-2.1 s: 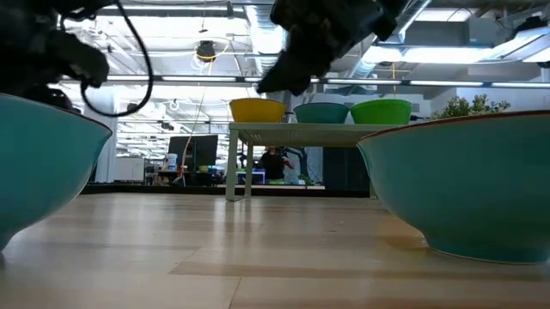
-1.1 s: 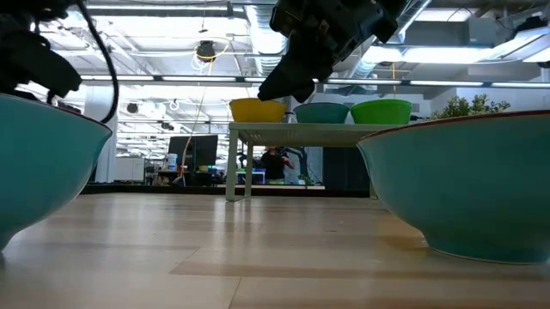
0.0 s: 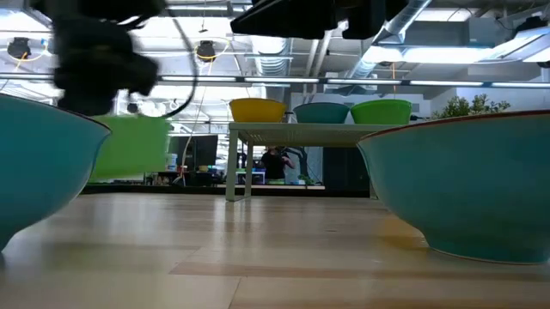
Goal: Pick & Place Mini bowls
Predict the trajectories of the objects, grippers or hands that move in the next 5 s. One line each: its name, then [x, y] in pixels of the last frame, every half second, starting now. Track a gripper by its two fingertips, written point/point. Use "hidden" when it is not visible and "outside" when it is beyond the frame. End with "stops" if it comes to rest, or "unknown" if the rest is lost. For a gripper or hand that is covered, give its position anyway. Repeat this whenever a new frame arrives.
green plastic bowl: [122, 148] [174, 132] [213, 121] [231, 115] [248, 112] [264, 108] [290, 100] [349, 62] [387, 54] [385, 69] [383, 85]
robot's left gripper: [100, 149]/[101, 149] [174, 130]/[174, 129] [183, 124]/[184, 124] [202, 118]/[202, 118] [233, 124]/[234, 123] [242, 108]/[245, 101] [229, 36]/[229, 21] [189, 3]/outside [186, 34]/[181, 22] stops
robot's right gripper: [244, 27]/[237, 27] [247, 48]/[233, 47] [245, 48]/[233, 45] [259, 118]/[241, 109] [280, 119]/[275, 117] [290, 123]/[289, 123] [297, 121]/[297, 121] [348, 49]/[348, 49] [379, 67]/[379, 67] [378, 75]/[378, 75] [378, 94]/[378, 94]

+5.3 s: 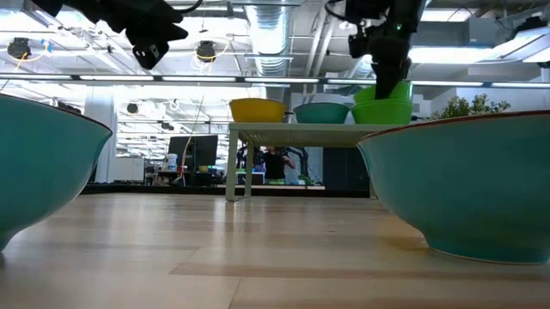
green plastic bowl: [382, 94] [381, 100] [381, 106] stops
glossy yellow ceramic bowl: hidden hidden hidden hidden hidden hidden hidden hidden [318, 153] [267, 141] [253, 148]
robot's left gripper: [185, 35]/[180, 22] [188, 31]/[183, 17] [189, 31]/[185, 17] [190, 29]/[186, 16] [190, 29]/[186, 16] [192, 25]/[185, 16] [192, 24]/[186, 14] [193, 22]/[187, 12] [209, 49]/[197, 45] [219, 125]/[207, 124] [215, 135]/[210, 136]
robot's right gripper: [377, 107]/[377, 107] [373, 107]/[373, 107] [365, 92]/[365, 93] [355, 45]/[355, 48] [386, 30]/[384, 36] [417, 118]/[414, 122] [422, 167]/[420, 168] [420, 173]/[420, 173] [336, 134]/[336, 134] [289, 123]/[288, 123] [279, 123]/[277, 123]

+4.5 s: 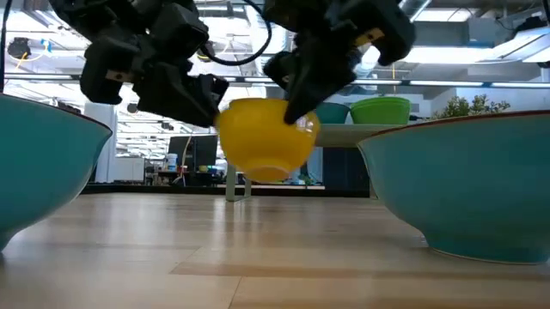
glossy yellow ceramic bowl: [267, 141] [253, 148] [245, 135] [230, 66] [247, 72] [251, 89] [254, 104] stops
robot's left gripper: [219, 125]/[207, 124] [215, 135]/[210, 136] [212, 132]/[212, 132] [204, 53]/[204, 53] [237, 52]/[237, 52] [239, 80]/[239, 80] [239, 101]/[239, 101] [242, 99]/[240, 101] [251, 90]/[244, 98] [247, 47]/[242, 60] [204, 43]/[193, 34]
robot's right gripper: [289, 123]/[288, 123] [279, 123]/[277, 123] [265, 94]/[256, 97] [353, 54]/[341, 65] [380, 107]/[370, 116] [381, 108]/[371, 117] [378, 107]/[368, 116] [374, 110]/[364, 117] [367, 114]/[358, 120] [360, 107]/[351, 114] [368, 82]/[359, 94]

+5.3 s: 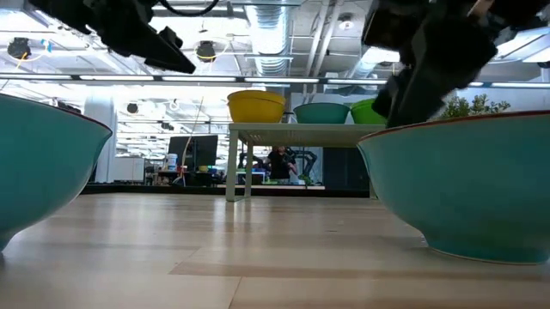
teal ceramic bowl with brown rim: [497, 185] [497, 185] [471, 154] [403, 110] [311, 71] [322, 92] [323, 102] [324, 105] [319, 109] stops
robot's left gripper: [192, 70]/[179, 63] [196, 69]/[183, 61] [201, 72]/[192, 67] [201, 72]/[192, 67] [201, 71]/[193, 66] [201, 72]/[193, 64] [201, 72]/[193, 64] [201, 72]/[193, 65] [201, 72]/[193, 65] [201, 72]/[193, 65] [184, 85]/[170, 74]
robot's right gripper: [400, 116]/[389, 131] [421, 152]/[410, 169] [402, 157]/[401, 158] [361, 91]/[360, 92] [308, 45]/[308, 45] [332, 81]/[332, 81] [325, 95]/[325, 96] [326, 99]/[327, 100] [327, 104]/[329, 105] [341, 64]/[342, 66] [377, 8]/[375, 12]

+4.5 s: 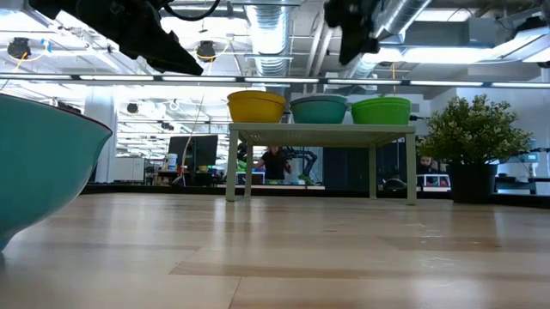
robot's left gripper: [201, 72]/[193, 65] [184, 85]/[170, 74] [190, 75]/[179, 61] [196, 68]/[185, 55] [197, 67]/[185, 55] [198, 66]/[188, 54] [202, 67]/[194, 57] stops
robot's right gripper: [341, 64]/[342, 66] [377, 8]/[375, 12] [535, 82]/[531, 87] outside outside outside outside outside outside outside outside

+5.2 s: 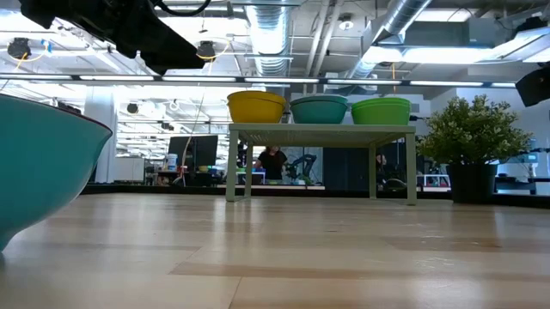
yellow plastic bowl: hidden hidden hidden hidden [352, 34] [293, 38] [267, 74] [266, 85] [261, 86] [258, 89] [257, 95]
robot's right gripper: outside outside outside outside [399, 76]/[399, 77] [310, 36]/[311, 36] [280, 81]/[280, 81] [282, 91]/[283, 91] [273, 90]/[274, 90] [273, 94]/[274, 94] [272, 95]/[274, 97]

